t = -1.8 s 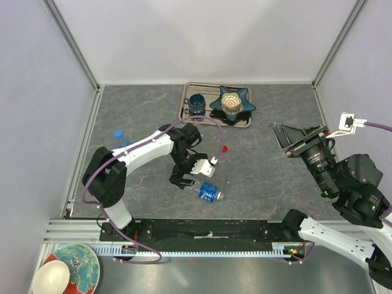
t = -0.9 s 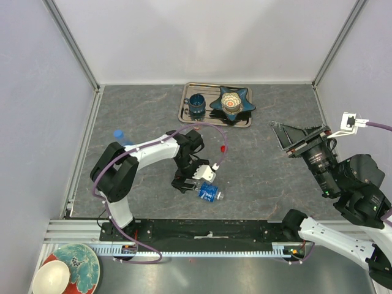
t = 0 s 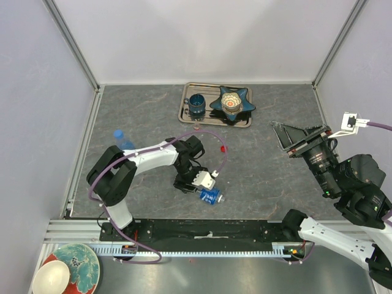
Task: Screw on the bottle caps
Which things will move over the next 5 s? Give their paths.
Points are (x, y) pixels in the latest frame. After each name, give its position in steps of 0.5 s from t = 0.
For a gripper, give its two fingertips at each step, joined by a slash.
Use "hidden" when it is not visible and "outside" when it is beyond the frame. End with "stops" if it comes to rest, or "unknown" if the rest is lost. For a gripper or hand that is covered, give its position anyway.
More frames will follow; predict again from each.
clear bottle with blue label: (206, 194) (205, 177) (204, 160) (203, 147) (199, 154) (198, 156) (199, 154) (198, 154) (197, 154) stops
robot's left gripper: (193, 182)/(187, 194) (200, 151)/(196, 167) (202, 159)/(206, 174) (198, 158)/(200, 175) (196, 165)/(197, 182) (196, 164)/(197, 181) (196, 162)/(198, 178) (196, 162)/(198, 178) (195, 163)/(198, 178) stops
robot's right gripper: (271, 121)/(275, 122) (273, 112)/(278, 113) (253, 99)/(258, 98) (215, 115)/(219, 110) (198, 123)/(201, 118) (194, 128)/(197, 122) (195, 132)/(198, 126) (194, 133)/(197, 127) (189, 134)/(193, 127) (190, 136)/(195, 129) (189, 138)/(193, 131)

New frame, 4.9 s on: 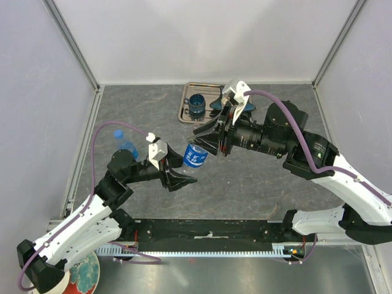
clear bottle with blue label: (195, 154) (196, 155) (196, 157) (196, 158) (195, 158) (195, 158) (194, 160) (193, 159) (193, 153) (189, 138) (172, 117)
robot's left gripper: (194, 165)/(197, 179) (195, 167)/(197, 181) (195, 168)/(196, 183) (195, 168)/(196, 183) (194, 169)/(196, 184) (193, 169)/(195, 184) (193, 170)/(194, 185) (192, 168)/(194, 183) (192, 166)/(195, 180) (188, 150)/(195, 162) (174, 124)/(186, 133)
robot's right gripper: (190, 137)/(193, 131) (191, 133)/(196, 127) (190, 134)/(195, 128) (191, 136)/(196, 130) (190, 138)/(194, 132) (190, 138)/(195, 132) (190, 140)/(194, 134) (189, 142)/(193, 135) (189, 139)/(194, 133) (185, 122)/(192, 119) (176, 160)/(183, 155)

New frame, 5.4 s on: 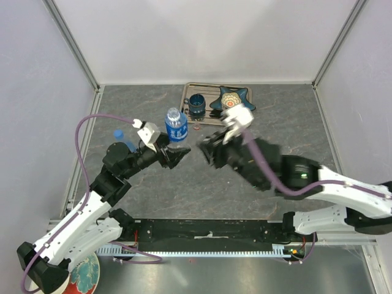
clear bottle with blue label: (176, 127) (191, 161) (190, 162) (190, 162) (190, 161) (189, 161) (188, 162) (188, 163) (189, 167) stops
robot's left gripper: (181, 137)/(190, 149) (194, 167)/(196, 183) (195, 169)/(196, 186) (194, 166)/(196, 182) (194, 167)/(196, 182) (194, 167)/(196, 182) (194, 170)/(196, 185) (194, 173)/(196, 187) (194, 178)/(195, 192) stops
robot's right gripper: (199, 140)/(206, 136) (201, 118)/(206, 116) (189, 135)/(194, 132) (185, 144)/(190, 141) (184, 143)/(189, 139) (178, 144)/(184, 139) (180, 145)/(186, 139) (179, 145)/(185, 140) (183, 152)/(189, 146) (182, 155)/(188, 149) (182, 158)/(189, 150)

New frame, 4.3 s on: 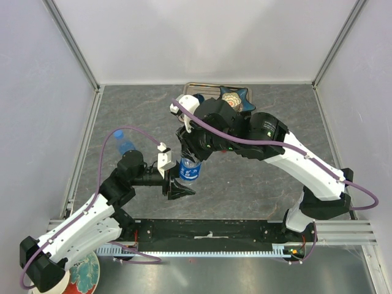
clear bottle with blue label: (189, 168) (189, 169) (189, 169) (188, 167) (187, 166) (187, 165) (186, 163) stops
robot's right gripper: (183, 154)/(188, 148) (183, 157)/(188, 150) (182, 160)/(188, 152) (179, 161)/(189, 149) (176, 157)/(191, 140) (176, 150)/(193, 131) (197, 155)/(208, 136) (183, 160)/(193, 136) (185, 154)/(193, 131) (185, 162)/(189, 139) (182, 158)/(186, 138)

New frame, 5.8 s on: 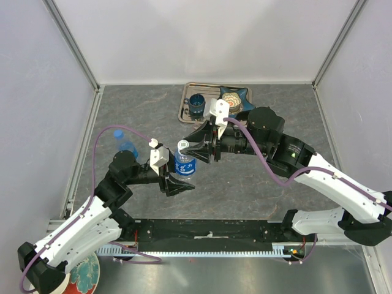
clear bottle with blue label: (185, 161) (185, 161) (185, 160) (185, 157) (184, 153) (180, 148) (178, 145) (174, 138) (180, 152) (181, 177) (182, 179)
white bottle cap: (183, 145) (183, 145) (183, 143) (184, 141) hidden hidden hidden (171, 124) (177, 137) (176, 162) (178, 164)
robot's left gripper: (193, 171)/(195, 187) (193, 171)/(195, 186) (193, 171)/(194, 186) (192, 170)/(194, 185) (187, 160)/(193, 173) (182, 155)/(190, 167) (178, 154)/(187, 165) (176, 146)/(186, 157) (187, 158)/(192, 172) (194, 184)/(189, 201) (195, 188)/(188, 205)
robot's right gripper: (182, 150)/(184, 139) (182, 148)/(184, 140) (183, 150)/(185, 142) (184, 149)/(187, 142) (184, 140)/(188, 134) (178, 137)/(185, 132) (176, 136)/(184, 133) (176, 149)/(190, 140) (197, 132)/(211, 120) (189, 161)/(186, 139) (185, 165)/(176, 145)

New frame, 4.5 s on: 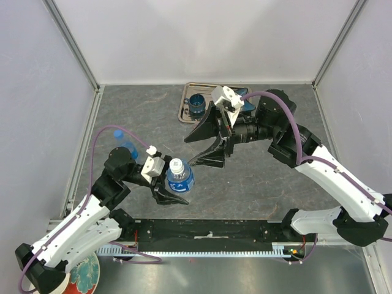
clear bottle with blue label: (181, 179) (182, 179) (183, 176) (183, 174) (184, 171) (183, 161) (181, 151) (177, 144) (173, 140) (176, 156) (179, 178)
white bottle cap: (176, 164) (179, 164) (180, 161) (180, 158) (181, 155) (180, 145) (179, 134) hidden (170, 124) (173, 142) (176, 163)
robot's left gripper: (194, 185)/(188, 203) (195, 188)/(189, 205) (195, 185)/(190, 202) (195, 183)/(191, 200) (194, 181)/(191, 198) (191, 169)/(193, 184) (186, 162)/(191, 174) (178, 157)/(186, 167) (178, 149)/(187, 160) (188, 160)/(192, 175) (191, 190)/(185, 206)
robot's right gripper: (189, 162)/(185, 140) (183, 165)/(174, 145) (183, 167)/(174, 151) (181, 166)/(175, 155) (180, 161)/(176, 154) (182, 149)/(182, 142) (176, 138)/(179, 132) (172, 131)/(180, 129) (164, 137)/(188, 126) (184, 144)/(199, 121) (188, 175)/(181, 147)

